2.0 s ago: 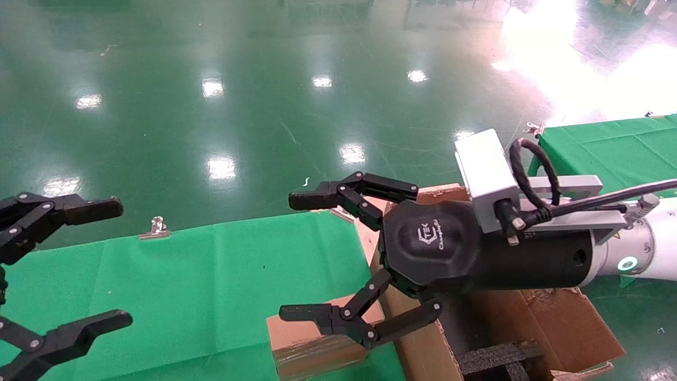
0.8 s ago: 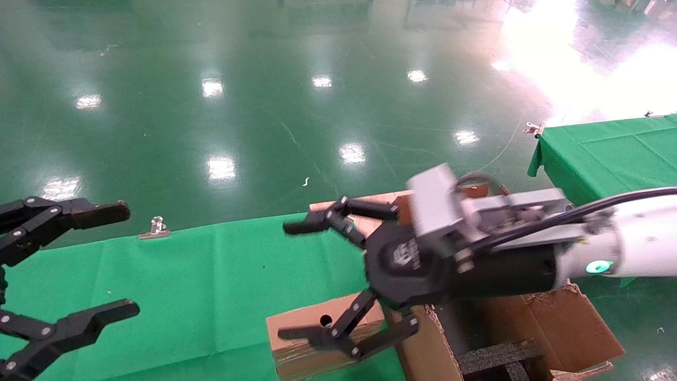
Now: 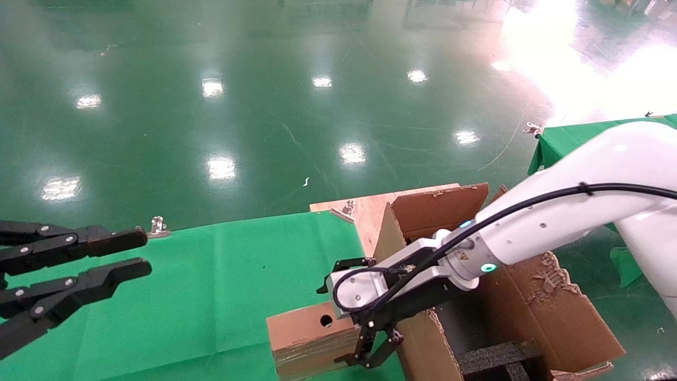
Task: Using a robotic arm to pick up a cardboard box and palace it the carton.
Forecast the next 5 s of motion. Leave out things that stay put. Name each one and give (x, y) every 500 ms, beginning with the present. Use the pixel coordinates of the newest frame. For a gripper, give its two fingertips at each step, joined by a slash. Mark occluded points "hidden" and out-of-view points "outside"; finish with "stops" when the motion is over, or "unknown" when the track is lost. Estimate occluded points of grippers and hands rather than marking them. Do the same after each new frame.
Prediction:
small brown cardboard box: (323, 337) (323, 337) (323, 337) (322, 336) (320, 309) (325, 229) (387, 192) (457, 197) (531, 230) (538, 244) (541, 252)
robot's left gripper: (43, 320)/(39, 278) (46, 303)/(44, 291) (45, 310)/(42, 285) (37, 337)/(30, 267) (22, 360)/(14, 256) (16, 367)/(8, 254) stops
robot's right gripper: (325, 362)/(310, 307) (332, 357)/(313, 307) (329, 355)/(312, 310) (324, 348)/(312, 318) (315, 325)/(310, 312) (316, 244)/(311, 232) (363, 197)/(360, 185) (470, 209)/(469, 199) (520, 236)/(519, 227) (520, 240)/(522, 233) (526, 244)/(531, 240)

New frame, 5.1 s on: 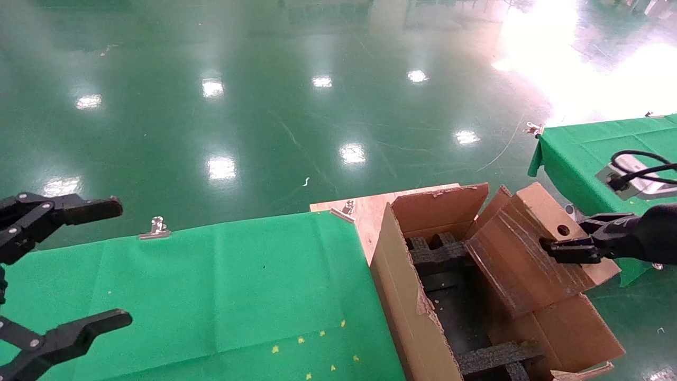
small brown cardboard box: (541, 251) (540, 263) (527, 275) (515, 285) (509, 290) (504, 294) (498, 299) (492, 304) stops
robot's right gripper: (527, 245)/(532, 241) (527, 252)/(533, 249) (516, 263)/(521, 260) (500, 275)/(505, 273) (488, 287)/(493, 285) (482, 291)/(487, 289) (482, 288)/(491, 284) (478, 262)/(497, 253) (428, 206)/(452, 187) (381, 204)/(403, 176) (356, 216)/(376, 184)

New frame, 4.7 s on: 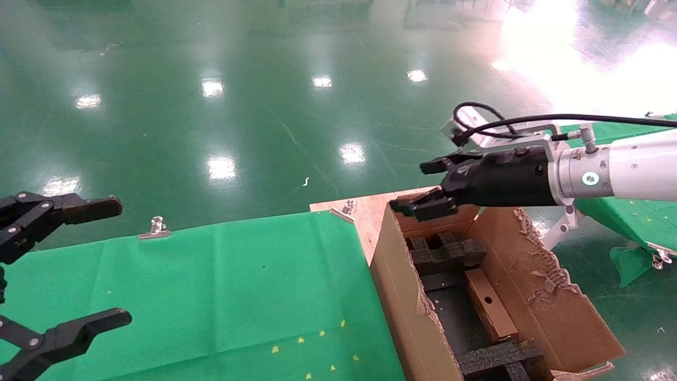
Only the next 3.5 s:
robot's right gripper: (377, 206)/(398, 177) (342, 223)/(361, 188) (306, 246)/(321, 201) (282, 273)/(293, 212) (280, 304)/(284, 221) (283, 313)/(286, 224) stops

